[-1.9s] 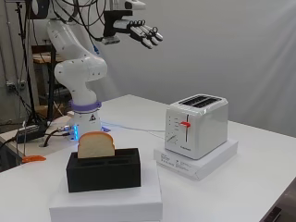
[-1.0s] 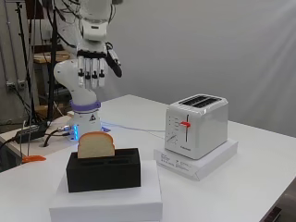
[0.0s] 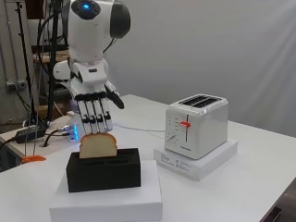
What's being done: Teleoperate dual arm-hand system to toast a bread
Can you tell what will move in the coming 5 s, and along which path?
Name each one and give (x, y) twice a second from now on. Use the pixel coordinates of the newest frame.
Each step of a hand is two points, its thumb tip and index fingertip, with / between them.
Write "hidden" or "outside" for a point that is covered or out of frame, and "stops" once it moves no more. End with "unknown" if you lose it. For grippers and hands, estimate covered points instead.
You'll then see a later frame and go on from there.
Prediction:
slice of bread: (98, 153) (97, 152) (96, 152) (96, 152) (96, 152) (124, 109) (164, 85) (199, 89) (209, 84) (208, 89) (204, 90)
five-fingered robot hand: (122, 108)/(110, 130) (125, 116)/(115, 140) (119, 123)/(111, 146) (110, 129)/(104, 151) (102, 135)/(98, 156) (121, 94)/(122, 101) (158, 71)/(165, 69) (193, 78)/(205, 77) (204, 76)/(214, 75) (203, 81)/(214, 80) (199, 81)/(210, 80)

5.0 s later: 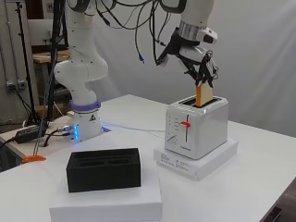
slice of bread: (204, 90) (203, 101) (203, 102) (204, 103) (205, 104) (205, 104) (205, 104) (205, 104) (205, 104) (204, 112) (205, 113)
red toaster lever: (185, 124) (185, 124) (185, 124) (185, 124) (185, 124) (185, 124) (185, 124) (185, 124) hidden (183, 136) hidden
five-fingered robot hand: (199, 81)/(210, 80) (194, 89)/(206, 89) (205, 84)/(218, 83) (216, 80)/(229, 77) (216, 80)/(227, 79) (199, 88)/(206, 93) (190, 99)/(195, 110) (187, 108)/(192, 123) (185, 120)/(192, 135) (183, 132)/(188, 148) (183, 131)/(189, 143)

